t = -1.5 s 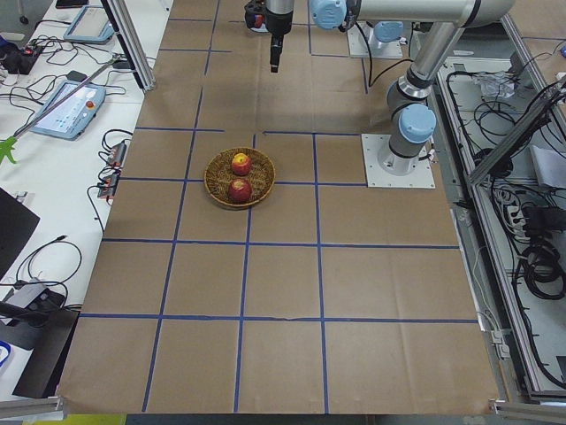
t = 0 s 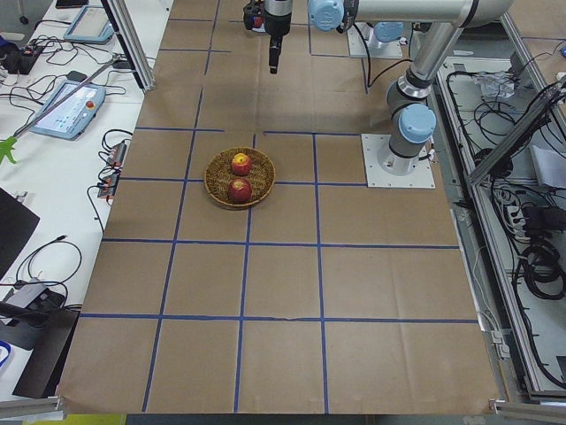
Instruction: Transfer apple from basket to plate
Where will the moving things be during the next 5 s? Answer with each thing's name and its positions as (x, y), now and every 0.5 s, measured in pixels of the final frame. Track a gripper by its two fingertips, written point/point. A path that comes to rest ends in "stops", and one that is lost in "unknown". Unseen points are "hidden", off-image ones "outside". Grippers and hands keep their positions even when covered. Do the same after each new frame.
red-yellow apple: (241, 164) (241, 164) (241, 164) (241, 164) (241, 164) (241, 164) (241, 164) (241, 163) (239, 161) (239, 141) (241, 106)
robot's left gripper: (274, 73)/(277, 56) (271, 77)/(274, 59) (270, 79)/(273, 61) (262, 99)/(267, 81) (241, 137)/(248, 119) (231, 159)/(240, 141) (234, 167)/(243, 149) (237, 172)/(246, 154) (238, 174)/(244, 160) (232, 156)/(237, 146) (241, 106)/(243, 96)

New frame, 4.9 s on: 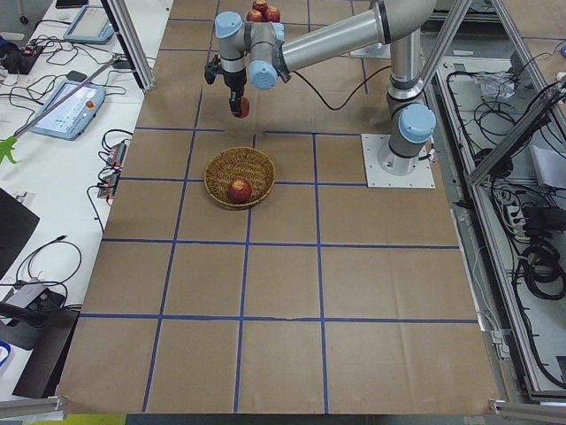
red-yellow apple: (241, 107) (246, 99) (251, 91) (256, 83) stops
robot's left gripper: (240, 111)/(242, 102) (251, 86)/(251, 78) (256, 89)/(256, 81) (256, 90)/(256, 81) (252, 80)/(252, 67) (250, 62)/(253, 47) (265, 67)/(269, 51) (279, 80)/(284, 63) (274, 72)/(279, 56) stops
robot's right gripper: outside outside outside outside outside outside outside outside (259, 26)/(263, 13) (251, 62)/(256, 49) (250, 81)/(254, 67)

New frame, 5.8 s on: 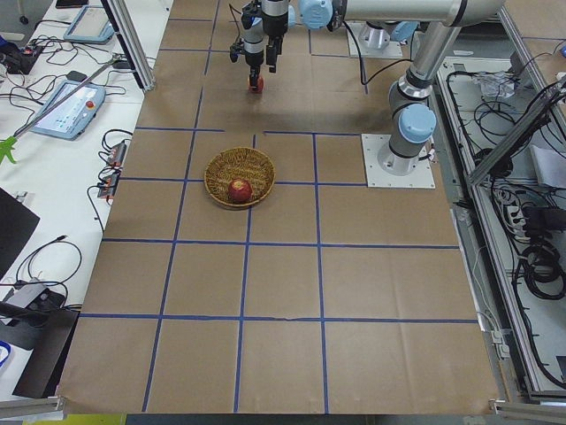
red-yellow apple: (256, 83) (252, 64) (248, 30) hidden hidden hidden hidden hidden hidden hidden hidden
robot's right gripper: (255, 90)/(258, 79) (249, 79)/(251, 71) (248, 36)/(249, 28) outside outside outside (260, 4)/outside (260, 4)/outside outside outside outside

